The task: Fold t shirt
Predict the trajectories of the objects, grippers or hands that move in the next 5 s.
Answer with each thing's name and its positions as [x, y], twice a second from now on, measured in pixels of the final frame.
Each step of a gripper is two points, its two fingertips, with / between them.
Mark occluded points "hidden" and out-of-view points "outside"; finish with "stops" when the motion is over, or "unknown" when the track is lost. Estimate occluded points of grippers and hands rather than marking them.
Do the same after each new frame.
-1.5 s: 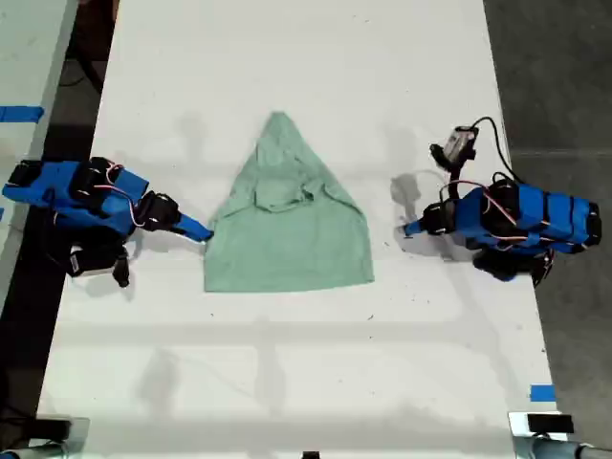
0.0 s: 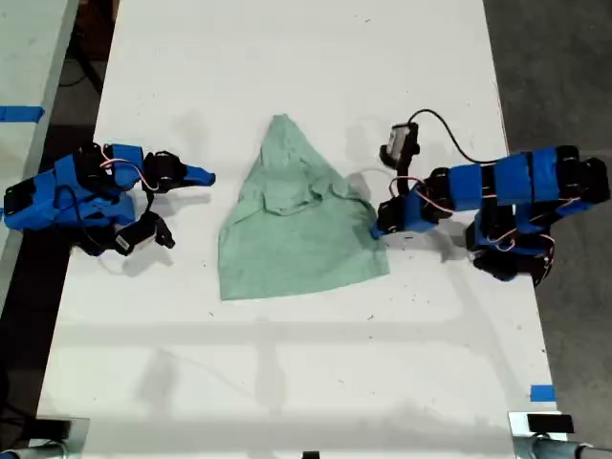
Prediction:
green t-shirt: [298, 229] [286, 226] [278, 225] stops
right gripper: [371, 231]/[374, 236] [329, 228]/[332, 232] [291, 238]/[294, 243] [312, 229]/[315, 235] [384, 231]/[387, 236] [400, 222]/[402, 228] stops

